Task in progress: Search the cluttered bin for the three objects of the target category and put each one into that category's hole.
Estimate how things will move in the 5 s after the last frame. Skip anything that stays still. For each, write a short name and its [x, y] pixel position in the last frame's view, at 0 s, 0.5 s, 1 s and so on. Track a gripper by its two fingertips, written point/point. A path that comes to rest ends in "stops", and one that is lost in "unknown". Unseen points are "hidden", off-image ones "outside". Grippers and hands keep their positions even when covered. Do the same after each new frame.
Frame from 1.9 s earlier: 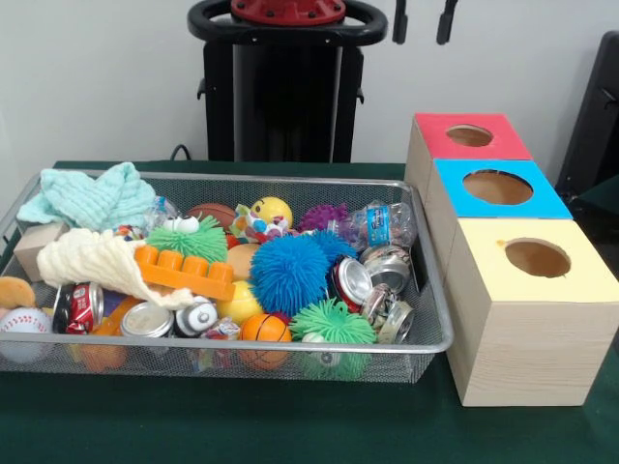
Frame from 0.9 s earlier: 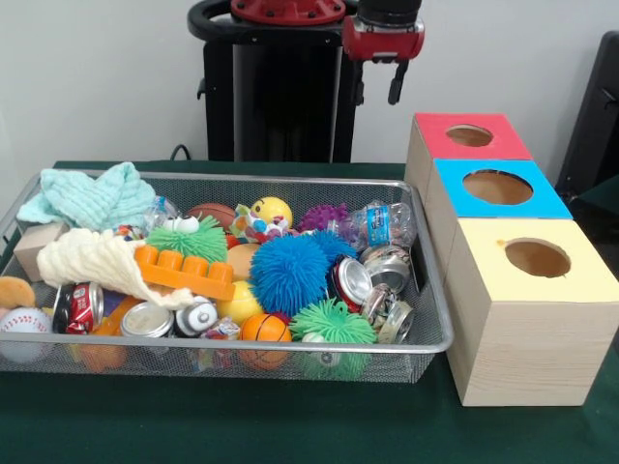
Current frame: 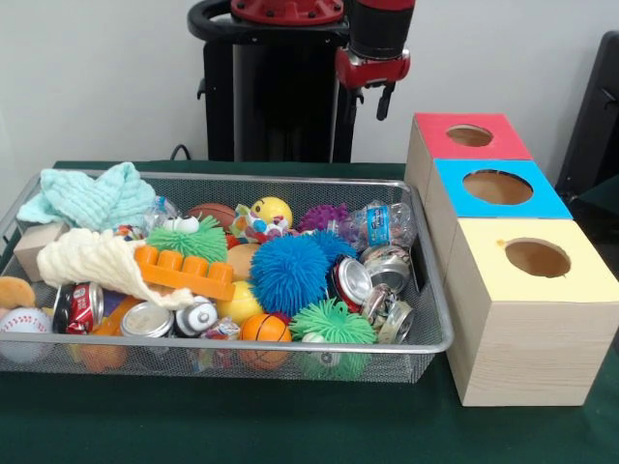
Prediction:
gripper: [375, 117]/[352, 122] [385, 127]/[362, 132] [401, 143]/[379, 148] [398, 157]/[376, 162] [388, 162]/[366, 166] [375, 169]/[351, 173] [362, 184]/[336, 186] [370, 201]/[345, 204] [374, 210]/[349, 214] [373, 210]/[349, 215] [367, 205]/[346, 211]

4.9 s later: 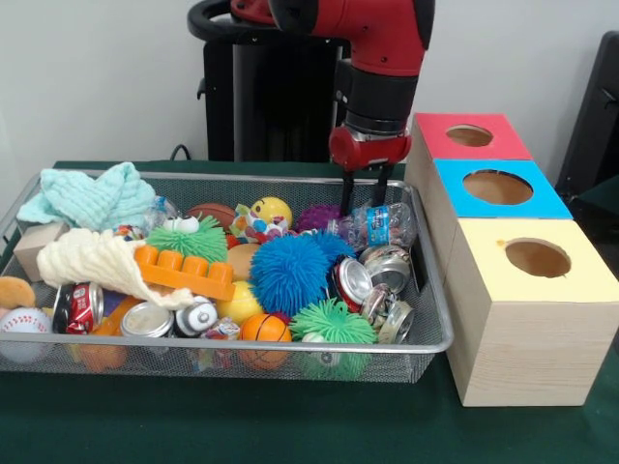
crushed clear plastic bottle with blue label: [375, 226] [375, 226] [375, 226] [375, 226] [375, 226] [375, 226] [375, 226] [375, 226] [370, 224] [367, 219] [367, 215]
gripper: [370, 209]/[349, 214] [367, 198]/[347, 204] [380, 195]/[362, 202] [394, 200]/[379, 207] [422, 209]/[411, 215] [421, 225]/[411, 230] [419, 230]/[409, 235] [404, 225]/[393, 230] [385, 216]/[370, 222] [373, 206]/[356, 211] [366, 202]/[349, 208]

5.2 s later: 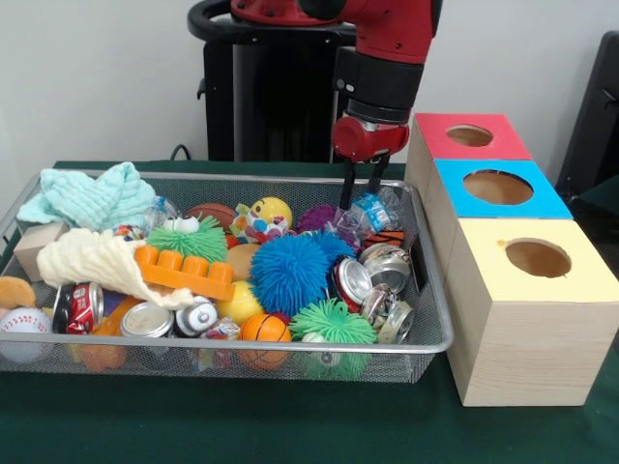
crushed clear plastic bottle with blue label: [367, 215] [367, 215] [368, 215] [368, 215] [370, 209] [378, 193] [385, 170] [386, 141] [379, 117] [382, 106] [399, 102]
gripper: [366, 203]/[348, 209] [366, 203]/[349, 209] [351, 205]/[351, 205] [350, 206]/[350, 206] [353, 199]/[353, 199] [378, 173]/[378, 173] [395, 148]/[395, 148] [387, 118]/[387, 118] [376, 96]/[376, 96] [379, 88]/[379, 88] [397, 86]/[397, 86]

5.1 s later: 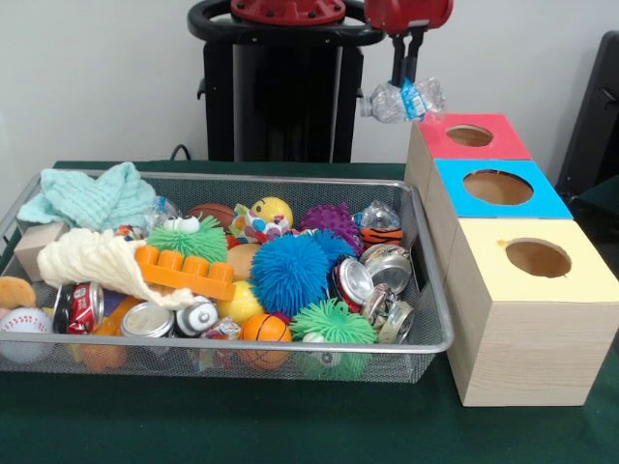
crushed clear plastic bottle with blue label: [405, 101] [430, 88] [466, 86] [499, 91] [513, 104] [511, 126] [505, 148] [513, 161] [507, 165] [498, 165] [518, 161]
gripper: [402, 85]/[402, 85] [429, 70]/[429, 70] [465, 68]/[465, 68] [501, 69]/[501, 69] [516, 84]/[516, 84] [509, 109]/[509, 109] [502, 135]/[502, 135] [515, 156]/[515, 156] [508, 158]/[508, 158] [493, 149]/[493, 149] [534, 137]/[534, 137]

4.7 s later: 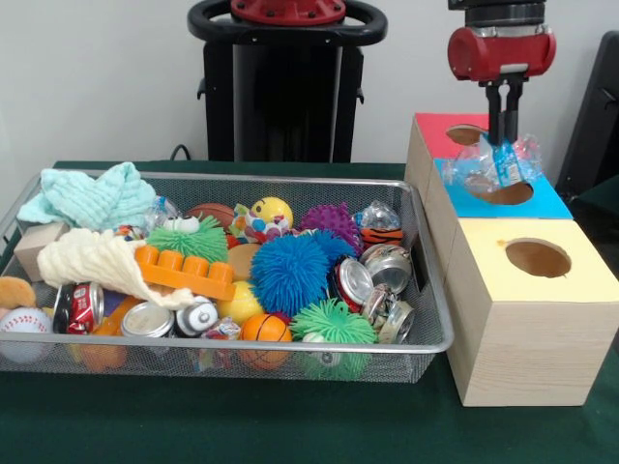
crushed clear plastic bottle with blue label: [494, 164] [535, 159] [559, 158] [559, 165] [564, 166] [578, 161] [588, 155] [594, 163] [595, 185] hidden hidden
gripper: [500, 145]/[500, 145] [545, 136]/[545, 136] [566, 138]/[566, 138] [564, 149]/[564, 149] [578, 153]/[578, 153] [590, 147]/[590, 147] [596, 131]/[596, 131] [607, 123]/[607, 123] [597, 120]/[597, 120] [591, 106]/[591, 106] [592, 100]/[592, 100]

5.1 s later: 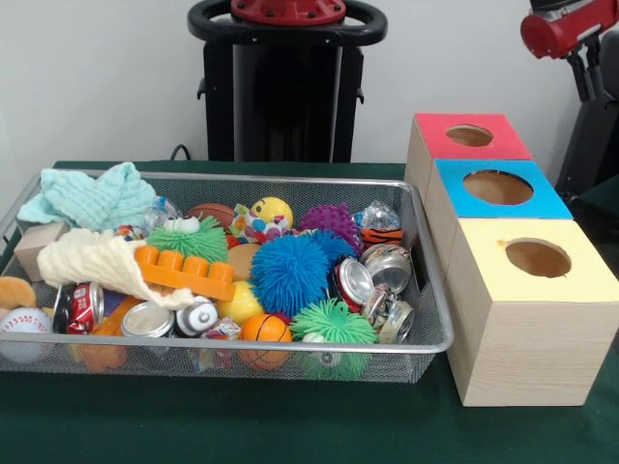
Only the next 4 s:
gripper: [596, 97]/[596, 97] [593, 96]/[593, 96] [587, 98]/[587, 98] [584, 100]/[584, 100] [584, 100]/[584, 100] [570, 105]/[570, 105] [562, 112]/[562, 112] [545, 111]/[545, 111] [520, 97]/[520, 97]

